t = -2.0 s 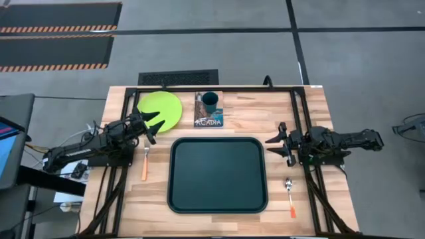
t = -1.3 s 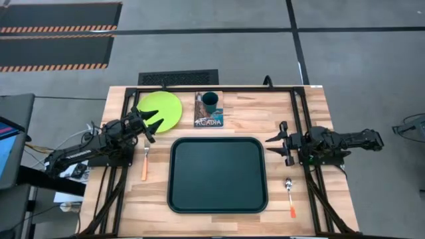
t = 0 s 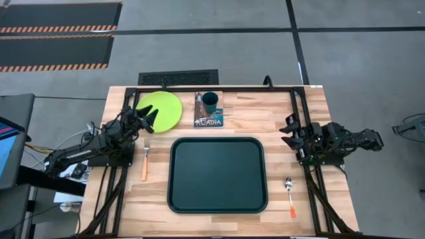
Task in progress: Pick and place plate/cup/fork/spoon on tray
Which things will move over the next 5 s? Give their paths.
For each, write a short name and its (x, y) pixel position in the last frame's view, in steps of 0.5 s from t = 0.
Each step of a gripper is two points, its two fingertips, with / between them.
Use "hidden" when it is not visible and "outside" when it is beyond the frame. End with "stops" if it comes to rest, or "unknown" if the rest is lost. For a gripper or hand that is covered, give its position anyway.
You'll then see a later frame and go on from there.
fork with orange handle: (145, 160) (145, 160) (145, 160) (145, 160) (145, 160) (145, 160) (145, 160) (146, 160) (149, 158) (156, 154) (180, 154)
robot's left gripper: (153, 106)/(158, 110) (149, 102)/(154, 105) (150, 101)/(153, 104) (155, 121)/(163, 124) (153, 145)/(162, 148) (146, 159)/(156, 160) (140, 166)/(150, 167) (145, 167)/(149, 167) (150, 162)/(152, 162) (159, 158)/(160, 158) (181, 159)/(182, 160)
robot's right gripper: (282, 138)/(280, 130) (278, 130)/(276, 123) (276, 127)/(275, 121) (276, 125)/(275, 119) (276, 125)/(275, 119) (273, 127)/(273, 121) (272, 128)/(271, 122) (271, 129)/(271, 122) (271, 129)/(271, 122) (271, 128)/(271, 122) (269, 131)/(268, 126)

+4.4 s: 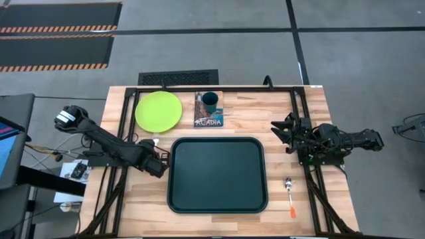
fork with orange handle: (151, 155) (175, 152) (194, 161) (202, 164) (200, 163) (195, 165) (197, 168) stops
robot's left gripper: (155, 159)/(157, 159) (177, 157)/(178, 157) (196, 173)/(198, 173) (199, 169)/(200, 170) (200, 170)/(201, 170) (195, 172)/(196, 173) (196, 175)/(197, 176) (195, 176)/(199, 176) (196, 175)/(203, 176) stops
robot's right gripper: (271, 128)/(271, 122) (269, 130)/(269, 125) (268, 132)/(267, 127) (267, 132)/(266, 129) (266, 137)/(265, 135) (266, 138)/(265, 135) (266, 138)/(265, 135) (266, 138)/(265, 135) (269, 143)/(267, 140) (273, 157)/(273, 155) (283, 170)/(284, 169)

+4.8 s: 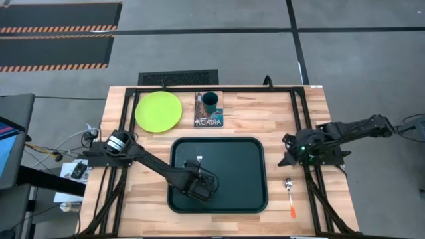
spoon with orange handle: (291, 197) (291, 197) (292, 197) (293, 197) (294, 198) (295, 199) (294, 201) (292, 204) (286, 200) (280, 196) (270, 191)
robot's left gripper: (194, 176)/(203, 177) (197, 167)/(207, 170) (197, 167)/(207, 170) (197, 167)/(207, 171) (198, 167)/(208, 171) (199, 166)/(208, 171) (199, 165)/(208, 171) (199, 167)/(208, 172) (199, 167)/(208, 172) (203, 165)/(212, 171) (222, 160)/(230, 166)
robot's right gripper: (277, 166)/(279, 165) (294, 175)/(296, 172) (289, 179)/(293, 176) (285, 199)/(290, 196) (275, 211)/(279, 207) (294, 198)/(298, 196) (295, 196)/(304, 191) (288, 207)/(293, 202) (287, 202)/(287, 202) (284, 195)/(284, 195) (262, 187)/(262, 187)

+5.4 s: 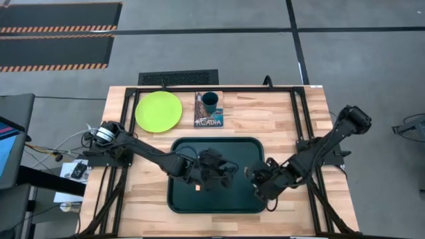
spoon with orange handle: (258, 185) (253, 183) (248, 181) (242, 179) (237, 177) (232, 176) (216, 174) (190, 172) (187, 174) (188, 170) (189, 168)
robot's left gripper: (228, 161)/(236, 167) (231, 160)/(239, 166) (232, 160)/(239, 165) (235, 162)/(236, 163) (234, 160)/(234, 160) (232, 158)/(232, 158) (216, 163)/(216, 163) (195, 163)/(195, 163) (194, 161)/(194, 161) (193, 154)/(193, 154) (195, 148)/(195, 148)
robot's right gripper: (251, 183)/(251, 183) (244, 179)/(244, 179) (241, 178)/(241, 178) (240, 176)/(240, 176) (239, 173)/(239, 173) (239, 177)/(241, 172) (246, 192)/(248, 183) (252, 196)/(254, 188) stops

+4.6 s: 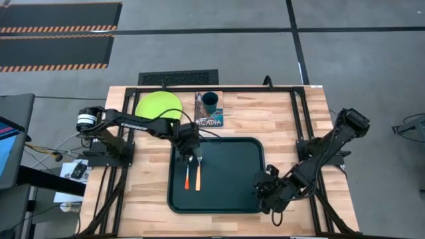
spoon with orange handle: (188, 170) (190, 168) (191, 166) (192, 166) (197, 161) (199, 157) stops
robot's left gripper: (193, 153)/(193, 153) (195, 147)/(195, 147) (189, 150)/(189, 151) (190, 148)/(190, 150) (186, 146)/(186, 152) (187, 144)/(188, 153) (203, 161)/(204, 173) (192, 176)/(195, 189) (187, 179)/(191, 192) stops
robot's right gripper: (252, 194)/(254, 187) (252, 194)/(254, 187) (252, 193)/(254, 185) (251, 191)/(254, 184) (251, 191)/(254, 184) (251, 191)/(253, 183) (230, 175)/(230, 167) (214, 162)/(213, 154) (206, 160)/(205, 153) (204, 162)/(203, 156) (206, 159)/(206, 159)

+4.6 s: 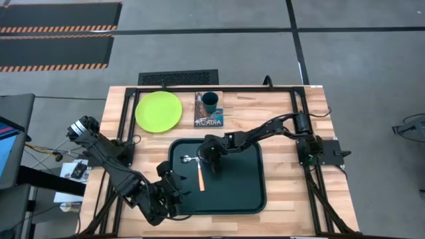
spoon with orange handle: (198, 158) (200, 158) (201, 159) (203, 159) (203, 159) (203, 159) (205, 159) (198, 167) (191, 174) (178, 176) (184, 170)
robot's left gripper: (187, 179)/(191, 191) (187, 177)/(191, 189) (181, 155)/(187, 164) (177, 149)/(186, 152) (182, 152)/(190, 154) (186, 157)/(193, 159) (189, 155)/(191, 155) (197, 155)/(197, 155) (187, 161)/(187, 161) (177, 163)/(177, 163) (190, 155)/(190, 155)
robot's right gripper: (205, 162)/(204, 157) (206, 159)/(206, 158) (213, 161)/(213, 158) (234, 172)/(234, 170) (240, 180)/(239, 178) (242, 182)/(241, 180) (244, 187)/(244, 184) (246, 188)/(245, 185) (253, 193)/(253, 190) stops

